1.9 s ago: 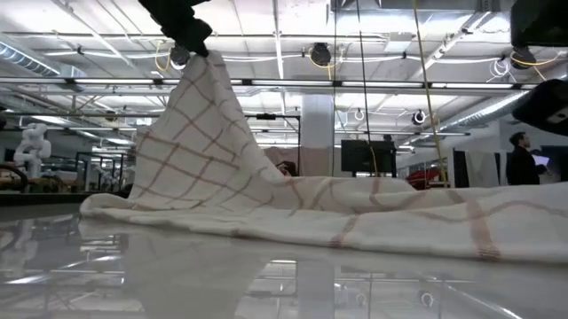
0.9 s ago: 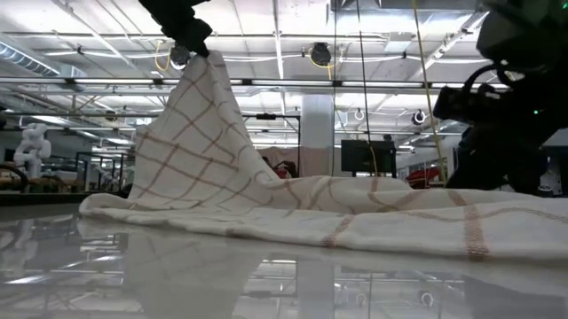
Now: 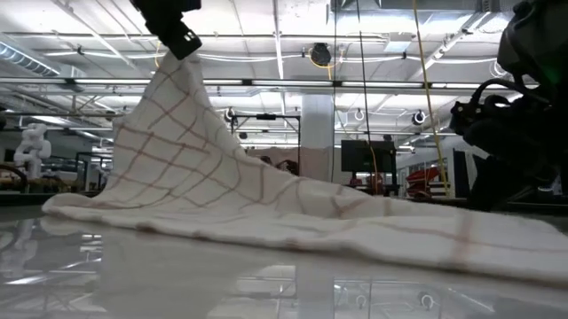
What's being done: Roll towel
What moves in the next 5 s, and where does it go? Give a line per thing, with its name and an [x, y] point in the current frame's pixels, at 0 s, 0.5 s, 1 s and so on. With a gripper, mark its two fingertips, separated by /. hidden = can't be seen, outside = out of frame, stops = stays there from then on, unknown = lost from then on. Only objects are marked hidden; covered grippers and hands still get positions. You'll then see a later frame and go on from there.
white towel with red checks: [263, 193] [268, 198] [272, 199] [272, 197] [272, 195] [275, 196] [277, 198] [279, 200] [280, 202] [282, 202] [284, 199]
robot's left gripper: [182, 46]/[182, 46] [193, 52]/[193, 52] [212, 55]/[212, 55] [221, 52]/[221, 52] [229, 48]/[229, 48] [239, 51]/[239, 51] [241, 52]/[241, 52] [220, 69]/[228, 68] [183, 101]/[200, 106] [183, 135]/[201, 150] [180, 115]/[181, 116]
robot's right gripper: [481, 232]/[481, 232] [477, 186]/[477, 186] [361, 48]/[361, 48] [301, 39]/[301, 44] [260, 27]/[262, 35] [247, 44]/[249, 52] [249, 48]/[249, 49] [261, 59]/[261, 59] [263, 60]/[263, 60] [265, 61]/[265, 61] [284, 59]/[284, 59]

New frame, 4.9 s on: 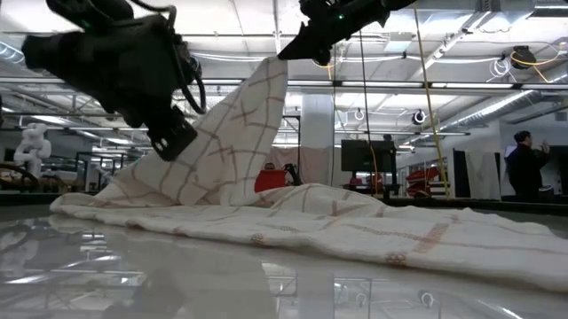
white towel with red checks: [284, 199] [286, 199] [286, 199] [286, 200] [288, 201] [288, 201] [288, 201] [287, 200] [285, 197] [266, 180] [244, 164]
robot's left gripper: [181, 127]/[185, 131] [178, 114]/[186, 119] [185, 123]/[211, 148] [191, 122]/[210, 151] [173, 83]/[183, 100] [182, 117]/[194, 131] [189, 134]/[210, 157] [189, 144]/[205, 168] [191, 149]/[191, 150] [179, 75]/[179, 75] outside
robot's right gripper: [280, 55]/[280, 55] [284, 58]/[284, 58] [283, 57]/[283, 57] [285, 60]/[285, 61] [292, 69]/[292, 69] [288, 65]/[288, 65] [286, 63]/[286, 63] [285, 61]/[286, 62] [287, 63]/[287, 64] [293, 72]/[293, 72] [298, 78]/[298, 78]

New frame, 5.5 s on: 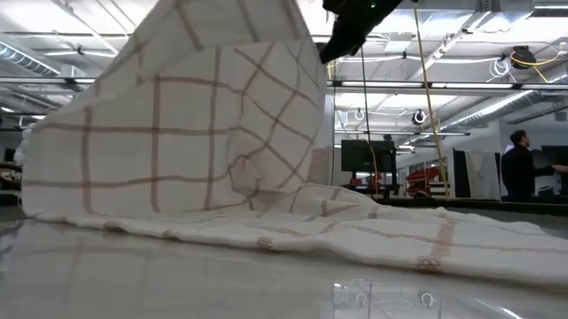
white towel with red checks: [222, 151] [277, 161] [324, 177] [342, 181] [348, 192] [348, 200] stops
robot's left gripper: outside outside outside outside [361, 8]/[361, 7] [344, 53]/[344, 53] [343, 53]/[342, 50] [343, 58]/[343, 55] [271, 91]/[263, 72] [138, 141]/[103, 143] [106, 166]/[73, 180]
robot's right gripper: [322, 66]/[322, 67] outside [369, 51]/[369, 51] [395, 83]/[395, 83] [407, 102]/[412, 106] [415, 83]/[412, 95] [435, 132]/[428, 141] [434, 171]/[428, 177] [418, 159]/[418, 160] [418, 141]/[418, 142] [417, 140]/[417, 140]

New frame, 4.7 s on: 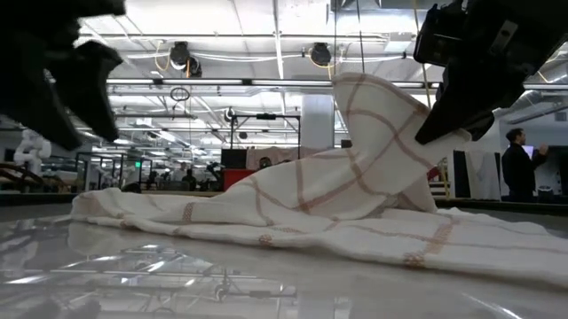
white towel with red checks: [350, 201] [350, 200] [342, 207] [309, 187] [290, 172] [280, 160] [267, 147] [260, 138] [257, 139] [244, 144] [231, 161]
robot's left gripper: [115, 142]/[78, 151] [109, 186]/[77, 208] [115, 200]/[108, 210] [139, 135]/[140, 135] [133, 141]/[134, 144] [88, 156]/[78, 177] [164, 127]/[157, 145] [139, 129]/[141, 147] [133, 121]/[133, 122] [134, 103]/[134, 103] [130, 112]/[130, 112]
robot's right gripper: [418, 141]/[418, 142] [415, 127]/[415, 127] [412, 111]/[412, 111] [388, 40]/[388, 40] [351, 43]/[351, 44] [275, 24]/[275, 25] outside outside outside outside outside/[185, 33]

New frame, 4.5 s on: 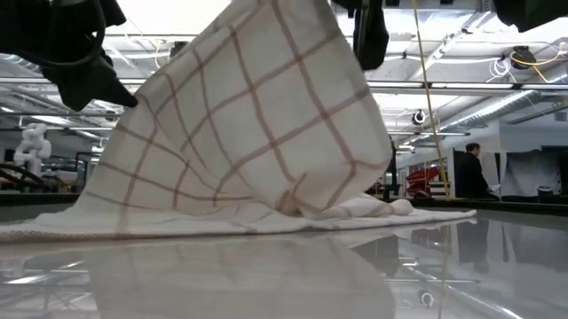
white towel with red checks: [244, 144] [231, 161] [219, 178] [206, 195] [206, 195] [206, 195] [216, 194] [226, 194] [238, 194] [245, 194] [248, 195]
robot's left gripper: [134, 103]/[134, 103] [130, 112]/[130, 112] [123, 115]/[123, 115] [102, 122]/[102, 123] stops
robot's right gripper: outside outside/[185, 33] [289, 91]/[294, 128] [389, 118]/[380, 103] [354, 163]/[348, 160] [359, 172]/[348, 179] [346, 195]/[341, 197] [375, 186]/[374, 186] [474, 169]/[466, 173] [410, 134]/[397, 141] [392, 184]/[384, 191]

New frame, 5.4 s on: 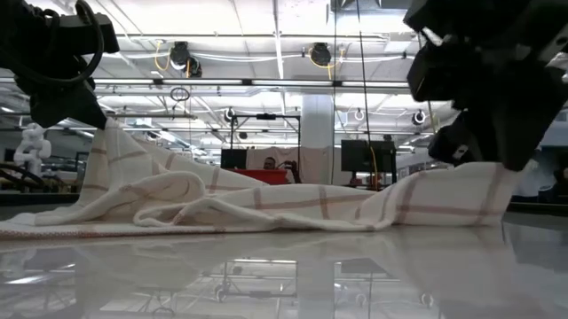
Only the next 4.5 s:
white towel with red checks: [259, 198] [250, 201] [250, 201] [251, 201] [251, 201] [252, 198] [252, 185] [252, 180] [241, 181] [209, 188]
robot's left gripper: [106, 123]/[106, 124] [106, 123]/[106, 124] [107, 124]/[107, 124] [109, 122]/[109, 123] [112, 120]/[113, 121] [115, 119]/[115, 120] [125, 100]/[126, 101] [111, 110]/[111, 110] [110, 100]/[111, 101] [108, 100]/[108, 101]
robot's right gripper: [510, 169]/[495, 181] [470, 176]/[457, 178] [448, 212]/[446, 215] [443, 219]/[443, 219] [463, 207]/[462, 209] [446, 196]/[446, 196] [414, 117]/[414, 117] [417, 125]/[417, 125] [417, 139]/[417, 139] [410, 132]/[412, 132]

